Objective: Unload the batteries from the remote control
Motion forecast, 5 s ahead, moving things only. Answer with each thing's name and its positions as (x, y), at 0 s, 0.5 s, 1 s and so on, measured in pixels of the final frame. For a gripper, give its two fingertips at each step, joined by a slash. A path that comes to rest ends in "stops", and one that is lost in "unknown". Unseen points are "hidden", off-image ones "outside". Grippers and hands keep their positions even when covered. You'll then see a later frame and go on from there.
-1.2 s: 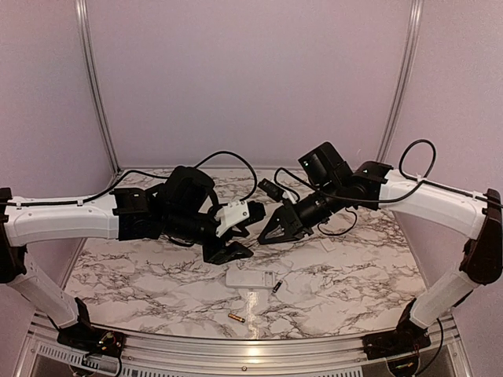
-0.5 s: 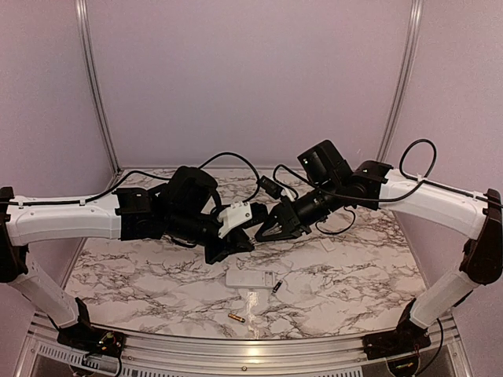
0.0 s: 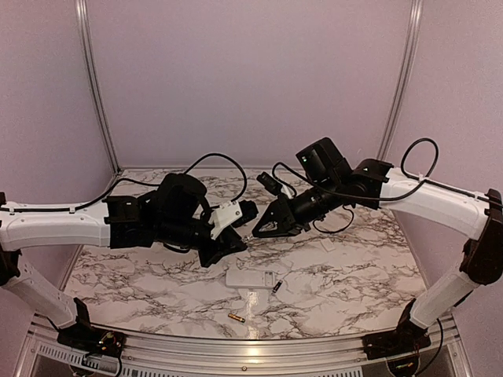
clear-handled screwdriver: (256, 233) (226, 231) (204, 232) (183, 233) (175, 239) (184, 254) stops
robot's left gripper: (245, 246)/(246, 248) (216, 247)/(217, 249) (191, 232)/(193, 233) (175, 244)/(177, 244) (174, 256)/(176, 256) (171, 258)/(183, 259) (161, 252)/(188, 254) (146, 206)/(175, 209) (113, 185)/(143, 187) (95, 199)/(122, 194) (94, 199)/(121, 194)
robot's right gripper: (255, 233)/(259, 234) (278, 193)/(293, 200) (278, 190)/(299, 199) (278, 191)/(300, 200) (279, 191)/(300, 200) (279, 193)/(302, 202) (280, 194)/(302, 202) (285, 191)/(309, 195) (306, 175)/(331, 170) (336, 191)/(366, 188) (367, 206)/(394, 210)

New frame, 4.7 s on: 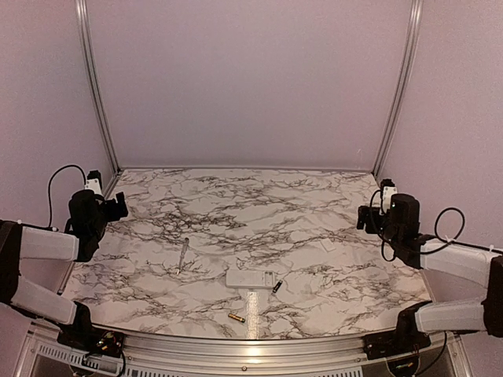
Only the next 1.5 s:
robot's right gripper: (360, 208)/(387, 210) (368, 201)/(395, 203) (365, 203)/(392, 203) (365, 205)/(392, 205)

